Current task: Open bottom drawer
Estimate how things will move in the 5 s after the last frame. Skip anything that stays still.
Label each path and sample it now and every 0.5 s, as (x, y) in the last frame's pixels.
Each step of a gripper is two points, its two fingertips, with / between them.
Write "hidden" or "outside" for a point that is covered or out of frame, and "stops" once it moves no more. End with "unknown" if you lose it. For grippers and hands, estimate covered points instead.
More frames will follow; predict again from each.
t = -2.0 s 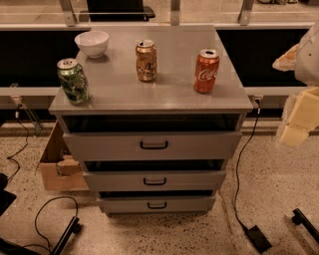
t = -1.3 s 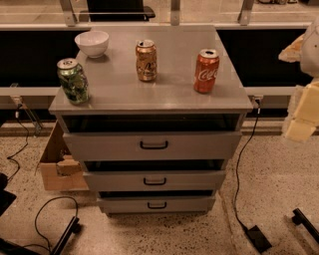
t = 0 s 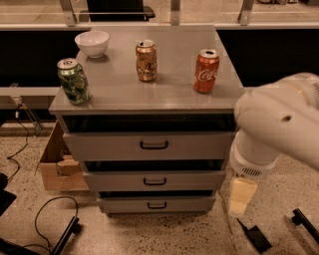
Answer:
white gripper with yellow fingers: (235, 214)/(238, 145) (227, 219)/(230, 155) (218, 225)/(221, 164) (205, 227)/(210, 172) (195, 235)/(205, 183) (191, 236)/(200, 189) (187, 237)/(197, 192) (184, 241)/(194, 198) (180, 245)/(190, 205) (178, 244)/(186, 207) (178, 242)/(182, 207)

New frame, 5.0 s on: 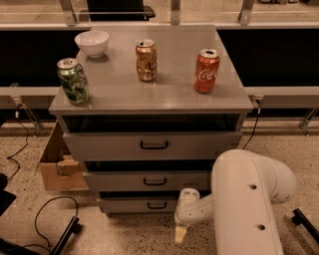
grey drawer with black handle: (156, 203) (156, 203) (156, 203) (156, 204) (156, 205) (156, 206) (156, 209) stops
white gripper with yellow fingers: (178, 242)/(182, 207) (180, 237)/(182, 204) (181, 233)/(182, 200) (182, 229)/(183, 198) (183, 227)/(183, 200) (183, 224)/(183, 203) (183, 224)/(183, 208) (183, 224)/(184, 211) (183, 225)/(184, 213) (182, 232)/(184, 213) (180, 239)/(183, 213)

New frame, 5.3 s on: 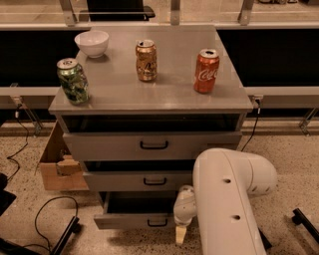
grey drawer with black handle: (156, 212) (156, 216) (156, 221) (156, 226) (156, 231) stops
white gripper with yellow fingers: (179, 244)/(183, 213) (178, 248)/(181, 221) (178, 251)/(180, 229) (178, 253)/(179, 238) (178, 253)/(178, 247) (179, 253)/(179, 249) stops

